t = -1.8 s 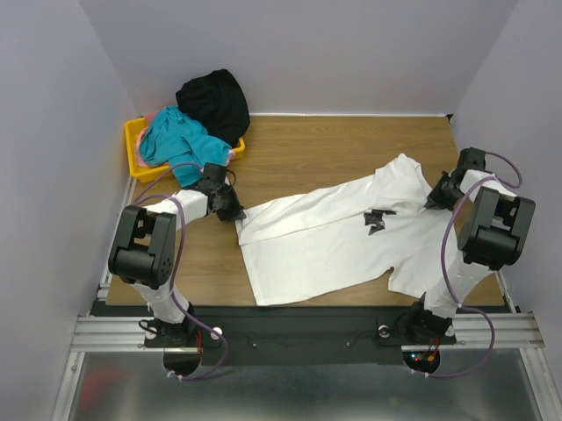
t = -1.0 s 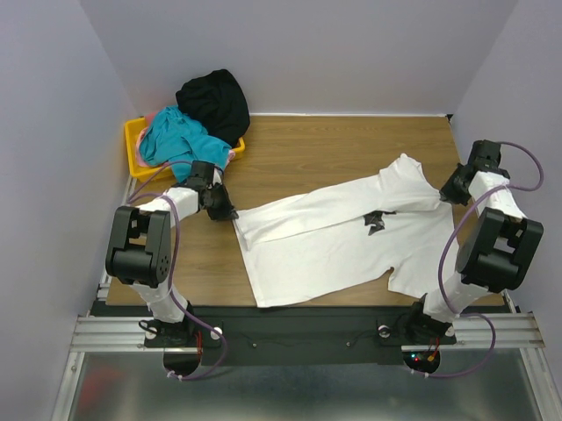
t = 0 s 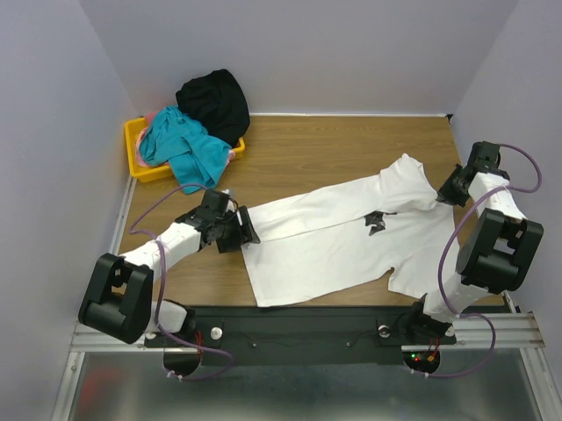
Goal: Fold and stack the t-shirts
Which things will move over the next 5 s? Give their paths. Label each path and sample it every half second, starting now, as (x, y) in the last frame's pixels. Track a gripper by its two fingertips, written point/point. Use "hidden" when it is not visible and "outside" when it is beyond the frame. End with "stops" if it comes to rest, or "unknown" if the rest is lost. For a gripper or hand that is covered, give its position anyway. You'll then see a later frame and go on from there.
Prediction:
robot's left gripper: (240, 247)/(260, 240) (245, 245)/(262, 238) (255, 243)/(256, 243) (258, 244)/(259, 244) (250, 249)/(251, 248) (240, 250)/(258, 241) (238, 219)/(257, 210) (255, 219)/(271, 209) (258, 217)/(274, 206) (256, 218)/(272, 206) (247, 220)/(263, 209)
robot's right gripper: (437, 198)/(437, 198) (437, 198)/(437, 198) (438, 197)/(438, 197) (441, 197)/(441, 197) (445, 196)/(445, 196) (442, 193)/(457, 203) (444, 155)/(462, 168) (422, 151)/(437, 162) (407, 148)/(421, 157) (411, 158)/(411, 158) (420, 156)/(420, 156)

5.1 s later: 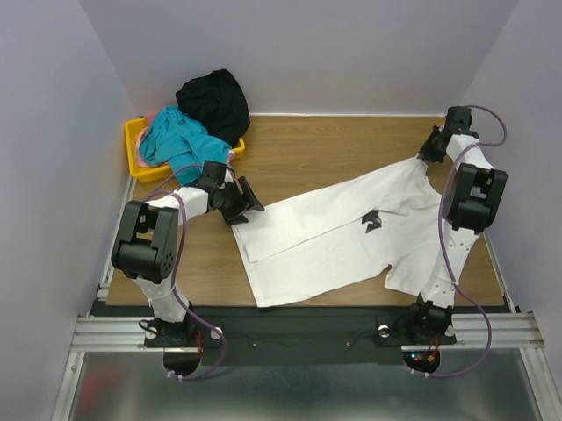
robot's left gripper: (246, 221)/(263, 209) (242, 220)/(260, 208) (246, 184)/(267, 175) (290, 211)/(312, 208) (287, 219)/(309, 216) (287, 219)/(309, 215) (286, 223)/(307, 219) stops
robot's right gripper: (421, 156)/(421, 156) (424, 147)/(433, 153) (422, 151)/(436, 161) (381, 213)/(396, 220) (383, 205)/(398, 212) (389, 209)/(393, 211) (394, 207)/(395, 207) (391, 209)/(398, 212) (392, 207)/(394, 208) (395, 206)/(395, 206) (400, 210)/(400, 210)

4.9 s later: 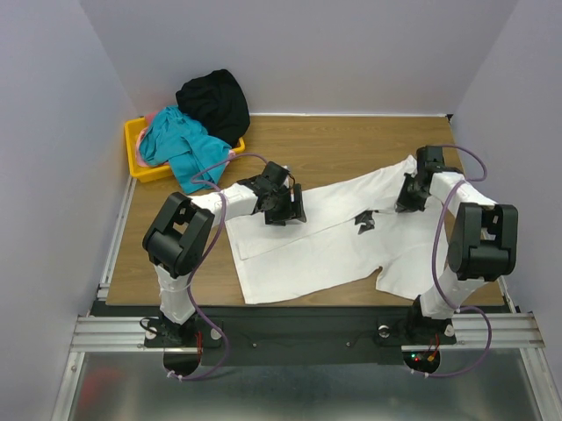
white t-shirt: (346, 234) (347, 235) (347, 235) (347, 235) (347, 235) (347, 235) (348, 234) (354, 225) (361, 197) (360, 187) (356, 189)
robot's left gripper: (286, 224)/(307, 220) (286, 224)/(307, 220) (286, 224)/(307, 220) (286, 224)/(307, 220) (286, 224)/(307, 220) (286, 224)/(307, 220) (286, 224)/(307, 219) (296, 208)/(317, 204) (301, 171)/(321, 167) (296, 167)/(315, 164) (251, 206)/(275, 202)
robot's right gripper: (399, 210)/(399, 210) (400, 209)/(401, 209) (398, 210)/(400, 211) (401, 210)/(401, 210) (402, 216)/(404, 217) (405, 196)/(419, 203) (398, 192)/(411, 199) (407, 187)/(420, 194) (416, 165)/(428, 174) (410, 153)/(422, 162) (421, 147)/(437, 158)

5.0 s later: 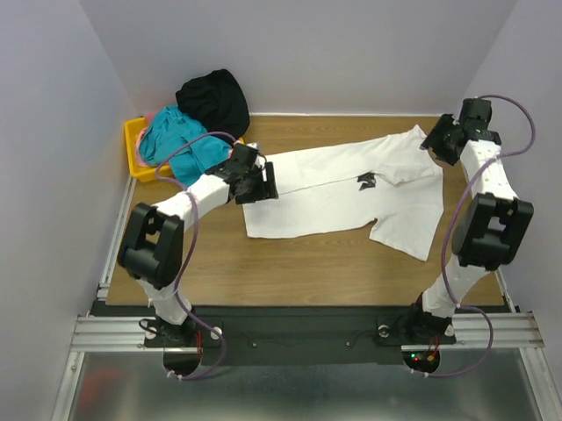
white t-shirt: (356, 189) (356, 189) (356, 189) (356, 189) (356, 189) (356, 189) (356, 189) (355, 189) (353, 187) (350, 183) (346, 176)
robot's left gripper: (256, 200)/(279, 196) (241, 238)/(263, 232) (247, 237)/(258, 233) (252, 235)/(253, 235) (254, 233)/(255, 233) (255, 234)/(256, 234) (255, 234)/(256, 234) (256, 230)/(257, 230) (258, 222)/(259, 222) (253, 211)/(254, 211) (249, 205)/(250, 205)
robot's right gripper: (420, 146)/(435, 156) (408, 202)/(422, 214) (410, 203)/(424, 216) (418, 225)/(432, 241) (419, 241)/(433, 256) (423, 248)/(430, 256) (427, 252)/(427, 252) (435, 232)/(435, 232) (439, 216)/(439, 216) (438, 189)/(438, 189) (432, 160)/(432, 160)

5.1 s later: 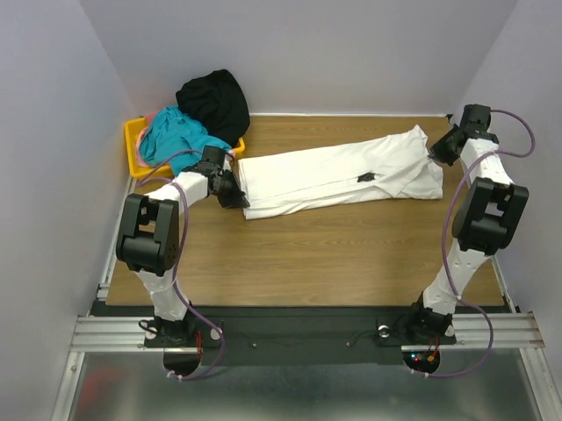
robot's left gripper: (248, 205)/(249, 205) (248, 204)/(249, 204) (248, 201)/(249, 200) (245, 188)/(246, 188) (246, 180)/(246, 180) (233, 183)/(249, 169) (261, 173)/(283, 165) (286, 197)/(309, 195) (285, 195)/(308, 194) (284, 195)/(307, 194) (281, 194)/(304, 193)
robot's right gripper: (431, 154)/(431, 154) (418, 141)/(418, 141) (413, 136)/(413, 136) (413, 134)/(413, 134) (413, 136)/(413, 136) (412, 123)/(420, 132) (400, 136)/(412, 146) (380, 163)/(393, 171) (382, 166)/(394, 173) (383, 176)/(390, 180) (389, 159)/(389, 159)

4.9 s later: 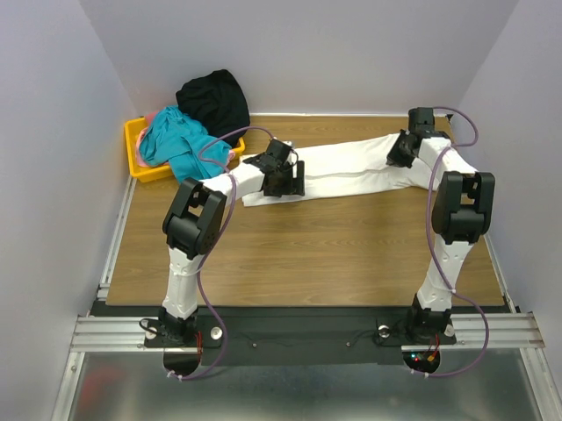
robot's left gripper: (281, 194)/(304, 193) (281, 195)/(304, 193) (280, 195)/(303, 193) (280, 195)/(303, 193) (280, 195)/(303, 193) (280, 195)/(304, 193) (280, 195)/(303, 194) (280, 196)/(303, 194) (273, 203)/(297, 200) (259, 206)/(284, 201) (246, 206)/(270, 199)
robot's right gripper: (388, 162)/(389, 163) (383, 152)/(383, 152) (378, 135)/(379, 136) (364, 141)/(370, 145) (365, 127)/(377, 135) (397, 127)/(410, 139) (387, 133)/(400, 146) (384, 120)/(396, 133) (433, 113)/(444, 128) (426, 170)/(439, 185) (423, 180)/(435, 192)

